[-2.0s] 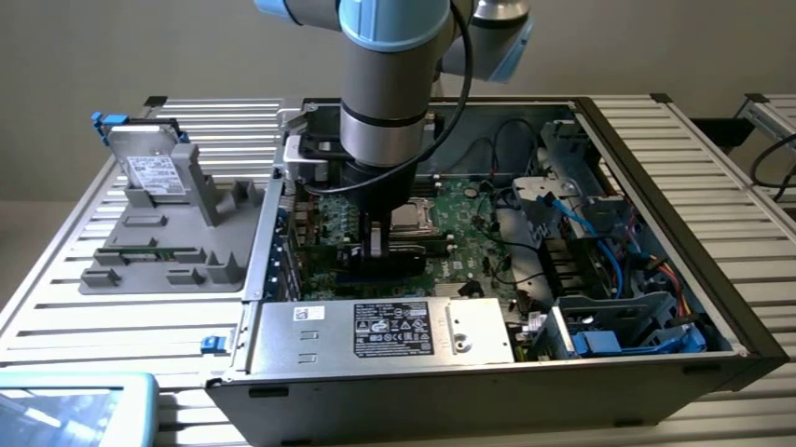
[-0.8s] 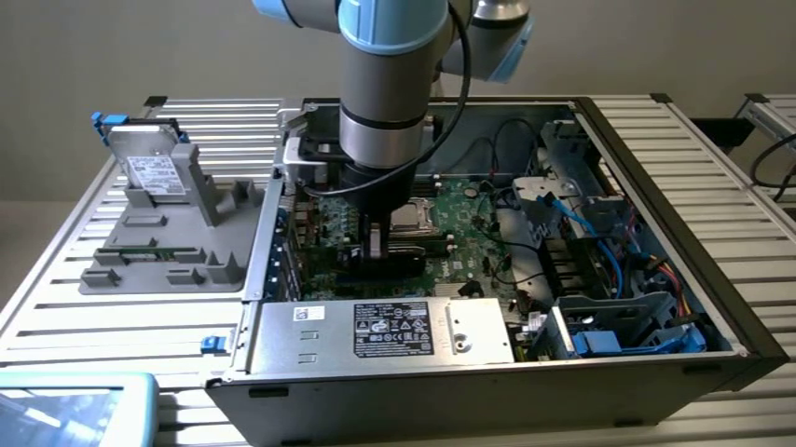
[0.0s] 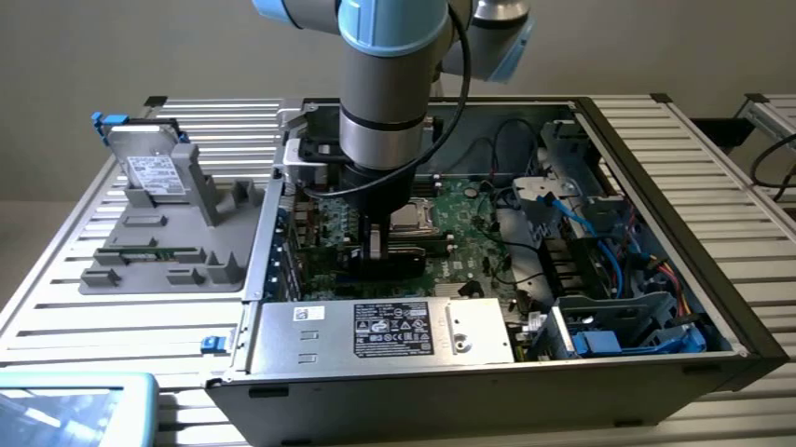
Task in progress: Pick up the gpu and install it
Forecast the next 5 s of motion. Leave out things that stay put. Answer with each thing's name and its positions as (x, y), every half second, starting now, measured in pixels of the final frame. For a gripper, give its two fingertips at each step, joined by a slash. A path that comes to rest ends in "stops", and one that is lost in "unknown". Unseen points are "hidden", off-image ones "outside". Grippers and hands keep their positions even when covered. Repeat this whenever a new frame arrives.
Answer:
gripper: (367, 259)/(367, 271) (367, 259)/(368, 271) (369, 248)/(370, 272) (369, 237)/(370, 262) (368, 225)/(369, 250) (368, 216)/(369, 241) (368, 216)/(369, 241) (368, 216)/(369, 241) (368, 216)/(369, 241) (368, 221)/(368, 238) (368, 228)/(368, 232)

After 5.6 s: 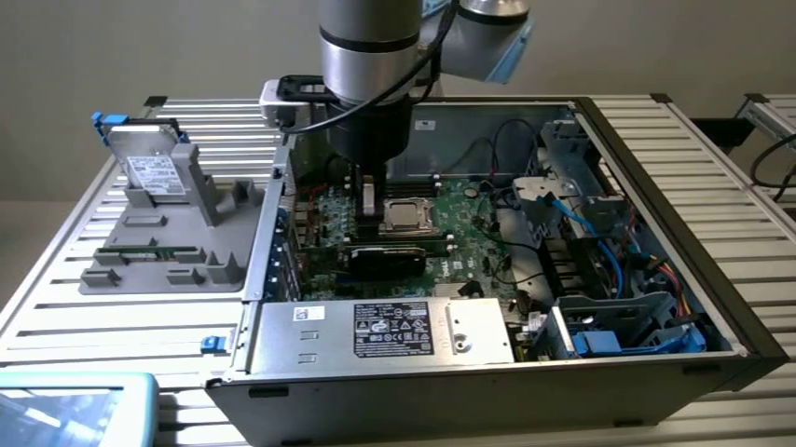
gripper: (366, 230)/(366, 231) (363, 232)/(363, 233) (358, 234)/(358, 235) (353, 235)/(353, 236) (353, 237)/(353, 238) (352, 241)/(352, 242) (351, 244)/(351, 245) (354, 239)/(354, 240) (364, 236)/(364, 237) (373, 237)/(373, 238) (373, 240)/(373, 241)

